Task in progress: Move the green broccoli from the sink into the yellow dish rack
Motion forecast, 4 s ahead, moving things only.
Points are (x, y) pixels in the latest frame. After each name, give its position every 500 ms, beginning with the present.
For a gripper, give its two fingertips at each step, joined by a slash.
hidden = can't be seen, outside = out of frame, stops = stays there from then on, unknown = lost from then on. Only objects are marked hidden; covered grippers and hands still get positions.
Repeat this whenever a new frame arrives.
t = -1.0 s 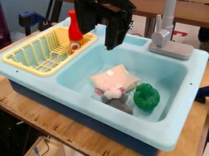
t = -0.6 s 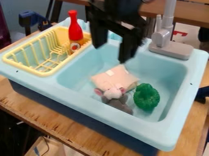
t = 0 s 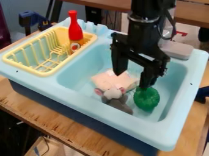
green toy broccoli: (147, 97) (147, 97) (147, 97) (146, 99) (153, 55) (85, 40) (39, 45) (38, 53) (45, 58)
black robot gripper: (118, 75)/(143, 88) (126, 83)/(150, 97) (139, 87)/(157, 98) (140, 91)/(152, 98) (145, 46)/(155, 50) (76, 30)/(86, 35) (28, 36)/(38, 40) (28, 47)/(36, 50) (36, 52)/(43, 54)

